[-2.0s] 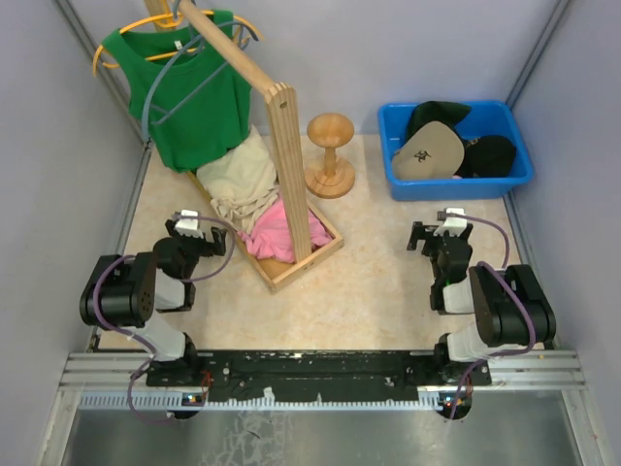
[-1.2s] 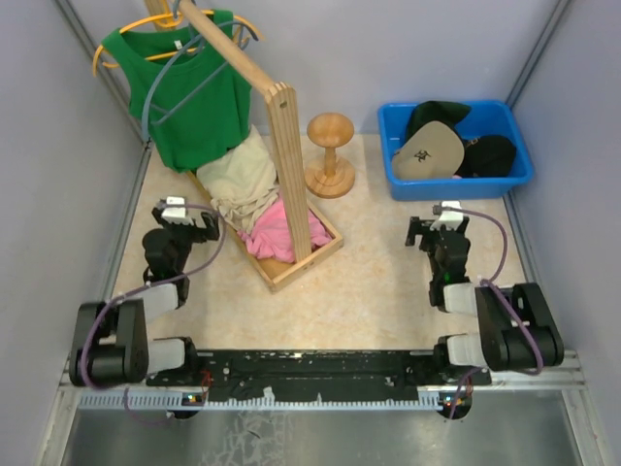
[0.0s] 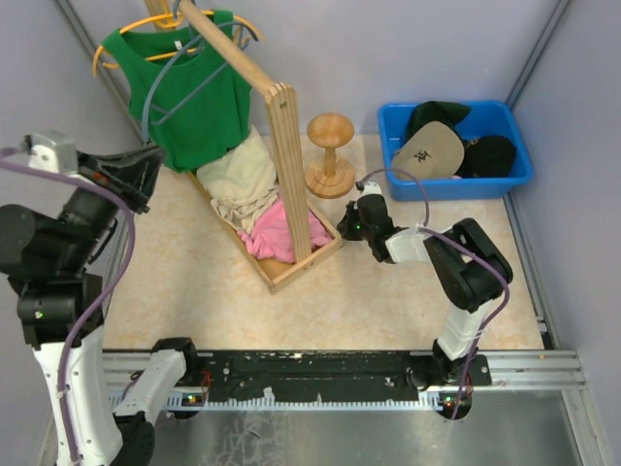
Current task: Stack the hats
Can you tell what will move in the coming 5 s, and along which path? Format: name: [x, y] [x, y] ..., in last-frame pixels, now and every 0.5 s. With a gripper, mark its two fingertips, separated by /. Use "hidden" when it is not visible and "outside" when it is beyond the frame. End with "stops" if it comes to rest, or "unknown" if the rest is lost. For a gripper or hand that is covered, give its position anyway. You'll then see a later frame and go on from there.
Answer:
wooden clothes rack with tray: [257, 160] [223, 170] [174, 170] [139, 166] [127, 162] [125, 161] [122, 160] [121, 160] [120, 160] [118, 160] [111, 159]
green tank top: [186, 92] [194, 88] [202, 95] [201, 95] [198, 92] [194, 90] [184, 87] [182, 86] [182, 86] [179, 86] [162, 87]
grey-blue hanger: [189, 68] [188, 66] [161, 74] [153, 71] [142, 67] [136, 65] [129, 63] [128, 64] [128, 64] [125, 64] [112, 63]
orange hanger: [173, 37] [179, 36] [192, 46] [196, 48] [193, 48] [188, 48] [179, 43] [177, 42] [176, 42] [173, 41] [153, 38]
cream garment: [241, 182] [232, 188] [219, 198] [205, 196] [197, 191] [195, 189] [188, 188] [184, 187] [181, 187] [178, 187] [168, 188]
pink garment: [283, 233] [252, 249] [211, 263] [181, 260] [163, 255] [160, 254] [157, 253] [153, 252] [149, 252] [147, 253] [143, 254]
robot's left gripper: [160, 146]/[163, 147] [158, 116]/[161, 117] [164, 130]/[165, 133] [195, 162]/[195, 163] [194, 173]/[195, 173] [195, 175]/[196, 176] [199, 176]/[200, 177] [218, 198]/[219, 197] [254, 185]/[255, 185] [250, 182]/[250, 182] [234, 175]/[234, 175]
robot's right gripper: [338, 226]/[338, 226] [295, 250]/[295, 250] [253, 260]/[253, 260] [231, 248]/[231, 248] [225, 224]/[225, 224] [243, 195]/[243, 195] [237, 186]/[237, 186] [309, 184]/[309, 184] [334, 190]/[334, 190] [364, 191]/[364, 191] [373, 204]/[373, 205]

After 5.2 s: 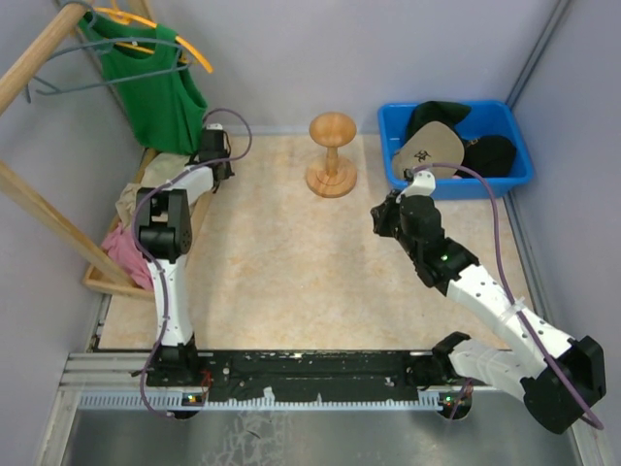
green tank top: [153, 87] [144, 87] [137, 84] [138, 85] stops
grey-blue hanger: [105, 62] [98, 66] [95, 68] stops
orange hanger: [144, 37] [133, 34] [128, 34] stops
robot's left gripper: [221, 173]/[221, 173] [213, 171]/[213, 171] [209, 168]/[209, 168] [248, 160]/[251, 160] [277, 176]/[289, 175] [289, 163]/[300, 160] [290, 161]/[300, 155] [297, 151]/[305, 145] [297, 165]/[306, 158] [296, 171]/[306, 165] [297, 170]/[306, 164]
robot's right gripper: [374, 208]/[374, 208] [378, 214]/[378, 214] [385, 219]/[385, 219] [380, 209]/[394, 211] [367, 187]/[384, 195] [352, 176]/[364, 185] [342, 152]/[356, 163] [334, 148]/[348, 160] [326, 156]/[339, 167] [329, 162]/[344, 170] [331, 170]/[346, 177]

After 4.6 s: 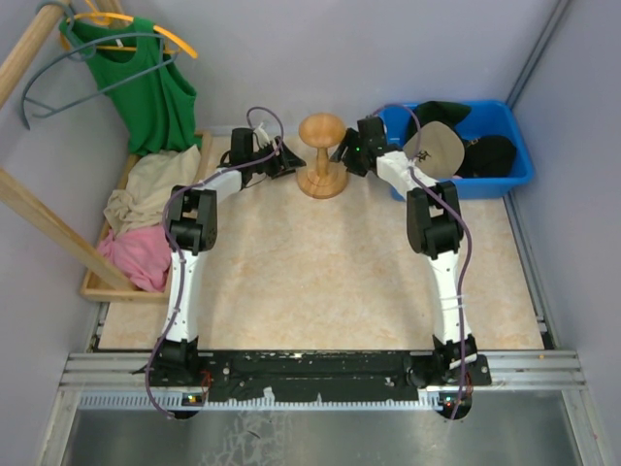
wooden hat stand: [322, 155] [319, 155] [314, 169] [315, 209] [316, 228] stops
robot's left gripper: [296, 171]/[306, 165] [297, 170]/[306, 165] [293, 183]/[301, 178] [291, 217]/[301, 213] [289, 243]/[299, 239] [267, 229]/[281, 225] [265, 199]/[279, 198] [268, 198]/[281, 198] stops
robot's right gripper: [330, 162]/[345, 171] [332, 171]/[343, 176] [328, 185]/[339, 189] [329, 228]/[340, 232] [335, 243]/[347, 247] [348, 221]/[364, 226] [409, 140]/[439, 155] [451, 135]/[477, 153] [446, 126]/[469, 141] [437, 140]/[452, 151] [443, 140]/[444, 140]

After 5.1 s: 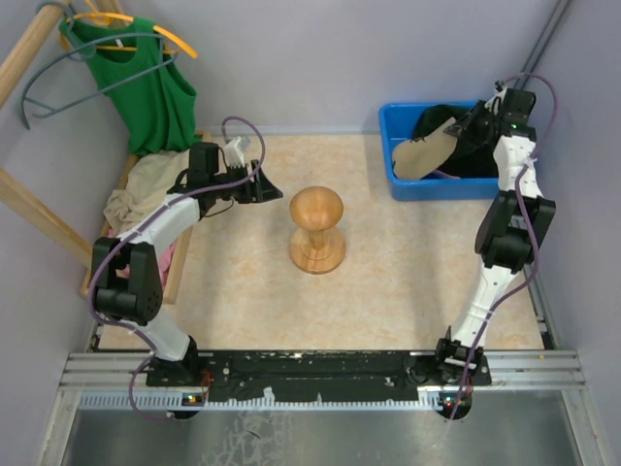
tan cap: [424, 152] [390, 126] [341, 150] [322, 195] [329, 217] [333, 218] [328, 223] [321, 229] stops
robot's left gripper: [269, 195]/[282, 194] [252, 190]/[265, 187] [238, 194]/[249, 187] [238, 210]/[248, 201] [259, 231]/[267, 223] [268, 235]/[278, 227] [268, 231]/[278, 223] [266, 224]/[277, 217] [253, 205]/[264, 198] [247, 204]/[258, 196] [247, 204]/[259, 195]
robot's right gripper: [446, 132]/[446, 132] [450, 84]/[450, 84] [368, 130]/[368, 130] [365, 175]/[365, 176] [370, 202]/[371, 202] [368, 207]/[377, 217] [375, 222]/[392, 232] [412, 186]/[434, 200] [449, 120]/[472, 138] [450, 140]/[464, 159] [444, 149]/[454, 167]

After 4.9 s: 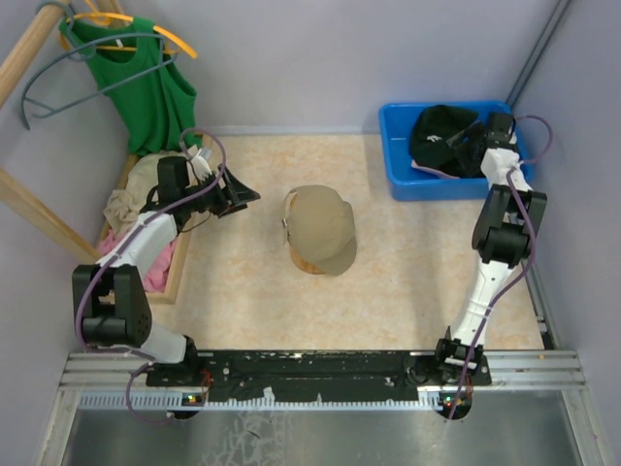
dark green cap: [441, 136] [437, 137] [442, 129] [451, 111] [448, 90] [421, 95] [408, 101] [393, 111] [368, 128] [338, 150] [318, 178]
robot's left gripper: [247, 204]/[258, 195] [246, 199]/[258, 190] [247, 199]/[259, 190] [250, 197]/[261, 188] [254, 203]/[264, 196] [262, 199]/[272, 199] [273, 202]/[287, 204] [281, 209]/[290, 210] [286, 215]/[287, 215] [284, 231]/[284, 231] [285, 231]/[285, 230]
robot's right gripper: [445, 148]/[455, 167] [440, 155]/[443, 163] [444, 146]/[444, 147] [461, 132]/[461, 133] [471, 94]/[471, 94] [435, 104]/[435, 105] [432, 107]/[432, 107] [419, 112]/[419, 112] [408, 121]/[408, 122] [375, 152]/[375, 152] [362, 181]/[362, 181]

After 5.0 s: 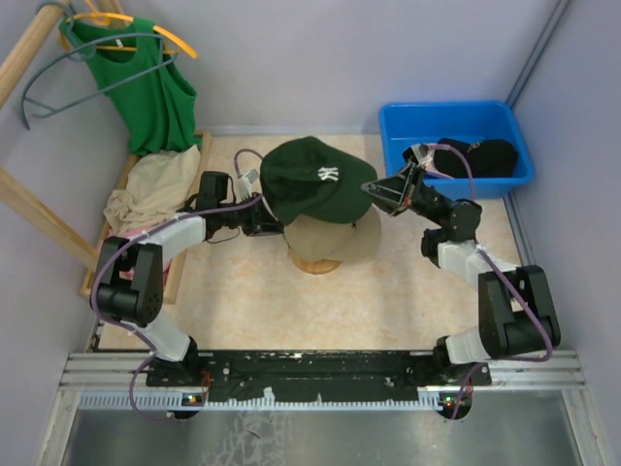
dark green cap: [316, 181] [309, 210] [316, 215] [326, 222] [330, 224] [330, 224] [329, 221] [327, 220] [322, 223] [317, 224] [317, 225]
robot's left gripper: [285, 230]/[285, 230] [285, 230]/[285, 230] [283, 231]/[283, 231] [283, 234]/[283, 234] [283, 235]/[283, 235] [283, 237]/[284, 237] [283, 239]/[283, 239] [271, 237]/[276, 234] [265, 234]/[272, 227] [262, 222]/[270, 212] [258, 205]/[267, 194]
robot's right gripper: [360, 185]/[360, 186] [350, 213]/[349, 213] [357, 217]/[357, 217] [371, 228]/[371, 228] [375, 233]/[375, 233] [377, 233]/[378, 237] [381, 226]/[386, 235] [389, 207]/[397, 215] [396, 176]/[405, 184] [396, 159]/[406, 167] [401, 149]/[415, 160]

